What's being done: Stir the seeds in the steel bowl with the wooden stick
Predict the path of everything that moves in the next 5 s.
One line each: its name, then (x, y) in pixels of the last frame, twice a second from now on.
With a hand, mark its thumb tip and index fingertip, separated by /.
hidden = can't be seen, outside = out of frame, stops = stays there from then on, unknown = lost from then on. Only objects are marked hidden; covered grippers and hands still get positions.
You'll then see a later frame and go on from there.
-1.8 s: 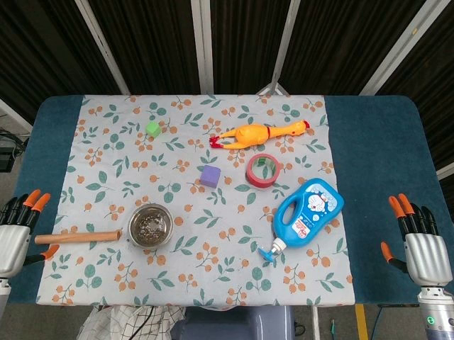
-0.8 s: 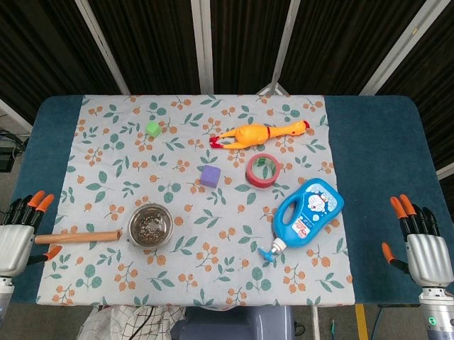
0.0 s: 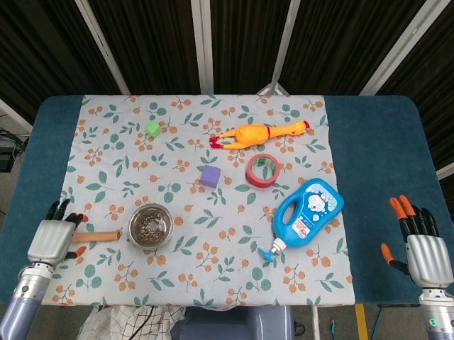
wooden stick: (78, 237) (78, 237) (78, 237) (78, 239) (80, 244) (79, 228) (110, 202) (140, 196) (148, 208) (148, 214) (148, 213)
left robot hand: (85, 247)/(87, 220) (99, 246)/(101, 226) (103, 244)/(104, 228) (106, 243)/(107, 229) (109, 240)/(109, 228) (106, 224)/(106, 211) (124, 200)/(122, 186) (145, 195)/(142, 179) (147, 206)/(148, 192) (145, 213)/(149, 201) (146, 213)/(149, 201)

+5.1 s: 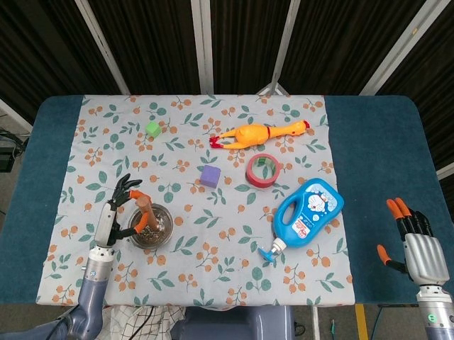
wooden stick: (148, 213) (150, 215) (151, 216) (153, 213) (150, 217) (146, 220) (150, 217) (150, 200) (125, 178) (118, 182) (117, 186)
left robot hand: (147, 213)/(150, 200) (148, 215)/(151, 202) (151, 217)/(154, 203) (152, 215)/(156, 201) (150, 218)/(154, 205) (145, 221)/(149, 208) (149, 219)/(153, 206) (154, 205)/(158, 190) (146, 181)/(148, 168) (139, 184)/(141, 171) (139, 190)/(142, 169)

